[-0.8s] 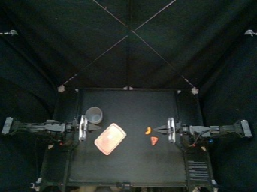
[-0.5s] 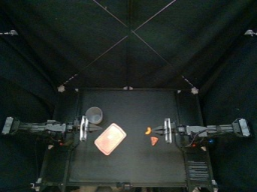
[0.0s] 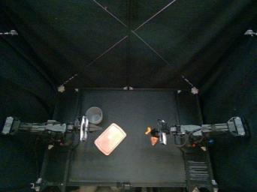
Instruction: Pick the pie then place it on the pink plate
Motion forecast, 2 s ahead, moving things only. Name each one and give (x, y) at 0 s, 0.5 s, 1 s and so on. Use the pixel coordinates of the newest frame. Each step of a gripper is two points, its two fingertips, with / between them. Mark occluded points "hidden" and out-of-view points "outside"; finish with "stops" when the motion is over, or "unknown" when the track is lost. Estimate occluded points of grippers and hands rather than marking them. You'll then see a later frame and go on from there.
right gripper: (151, 134)/(151, 131) (151, 139)/(148, 127) (153, 142)/(149, 131) (154, 144)/(150, 134) (155, 144)/(151, 136)

